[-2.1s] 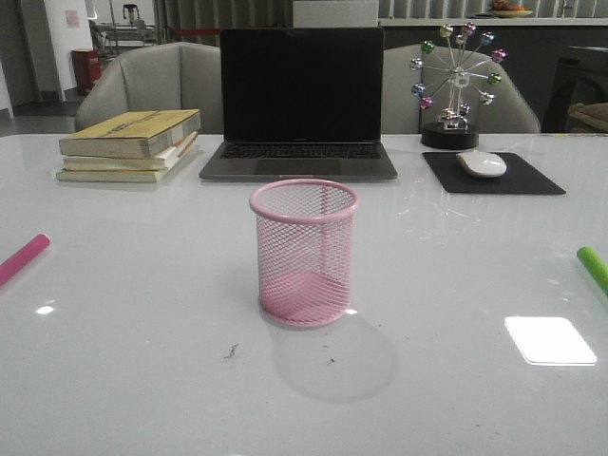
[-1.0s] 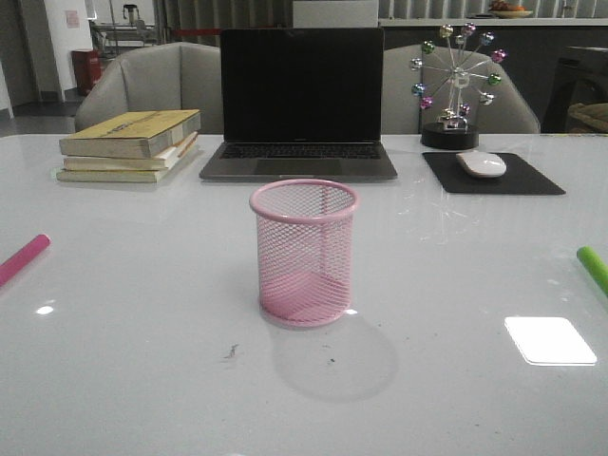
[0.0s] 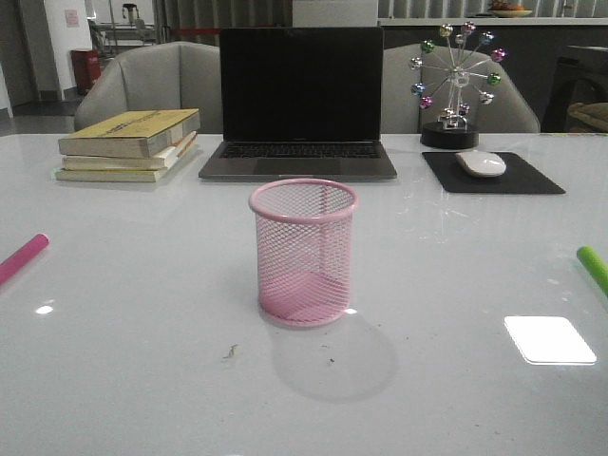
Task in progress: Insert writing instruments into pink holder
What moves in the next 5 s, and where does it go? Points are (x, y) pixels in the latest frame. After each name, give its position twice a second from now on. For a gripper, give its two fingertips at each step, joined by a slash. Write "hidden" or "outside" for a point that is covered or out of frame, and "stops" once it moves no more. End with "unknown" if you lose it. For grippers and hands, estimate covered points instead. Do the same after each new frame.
green marker: (599, 274) (599, 274) (599, 274) (602, 274) (604, 271) (604, 231) (561, 92) (371, 86) (310, 162) (299, 231) (298, 231)
robot's right gripper: outside outside outside (578, 268)/outside (591, 276)/outside (595, 229)/outside (532, 11)/(566, 10) outside (281, 144)/(309, 138) (294, 92)/(344, 86) outside

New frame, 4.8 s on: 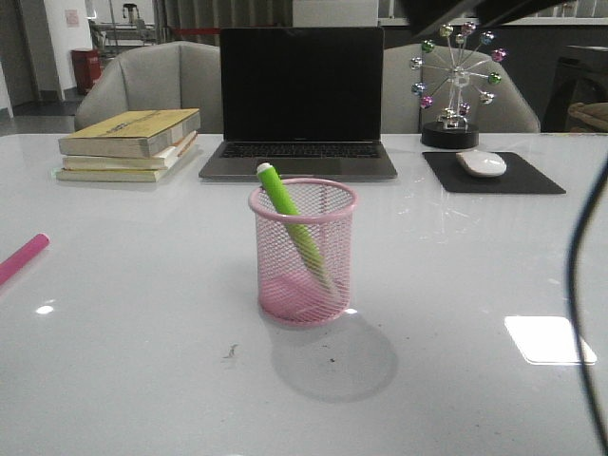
pink marker: (15, 263) (15, 263) (15, 263) (15, 263) (15, 263) (15, 263) (12, 259) (7, 164) (11, 38) (220, 39) (311, 124)
robot's left gripper: outside outside outside outside outside/(37, 243) (10, 253)/(62, 254) (20, 258)/(46, 258) (19, 195)/(38, 196) outside outside (350, 77)/(374, 82)
robot's right gripper: (434, 15)/(491, 12) outside outside stops

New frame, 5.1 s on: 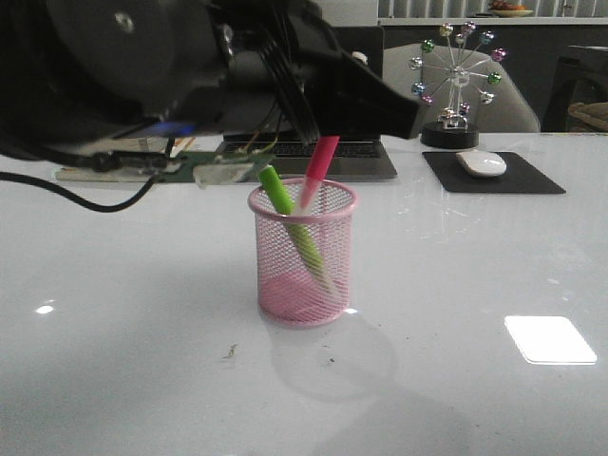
pink marker: (328, 140) (316, 211) (312, 237) stops
robot's left gripper: (350, 95)/(374, 101) (350, 113)/(402, 127) (271, 48)/(316, 57) outside outside outside outside outside outside outside outside

